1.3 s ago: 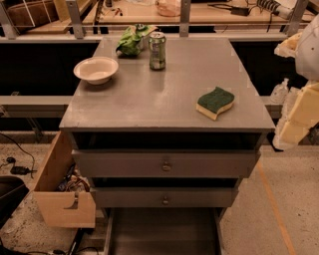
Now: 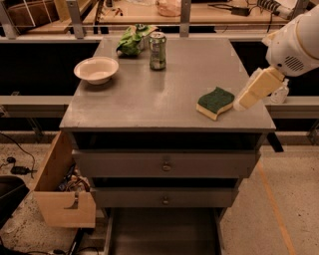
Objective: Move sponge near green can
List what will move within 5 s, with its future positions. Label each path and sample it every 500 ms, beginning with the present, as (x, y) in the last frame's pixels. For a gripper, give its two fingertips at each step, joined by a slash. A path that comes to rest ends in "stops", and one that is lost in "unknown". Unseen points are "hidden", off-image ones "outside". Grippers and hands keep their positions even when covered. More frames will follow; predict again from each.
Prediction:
green and yellow sponge: (215, 103) (215, 103) (215, 103) (215, 103) (214, 103) (212, 103) (210, 103) (209, 103) (208, 103) (208, 103) (206, 85)
robot gripper: (237, 107)/(263, 41) (232, 109)/(261, 53) (227, 110)/(260, 65) (216, 113)/(242, 75) (206, 116)/(223, 85) (197, 119)/(210, 93) (196, 117)/(205, 97) (195, 115)/(200, 102) (195, 115)/(197, 104) (195, 115)/(197, 105) (195, 98)/(195, 88)

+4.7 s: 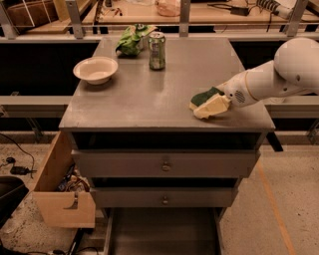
green and yellow sponge: (208, 103) (206, 76) (204, 50) (201, 32) (200, 32) (202, 35) (204, 43) (196, 53) (193, 57) stops
robot gripper: (195, 115)/(196, 105) (194, 89)/(195, 80) (193, 64)/(193, 55) (189, 45)/(189, 36) (187, 41)/(188, 33) (188, 42)/(189, 34) (191, 48)/(192, 41) (183, 58)/(184, 50) (180, 62)/(181, 54) stops

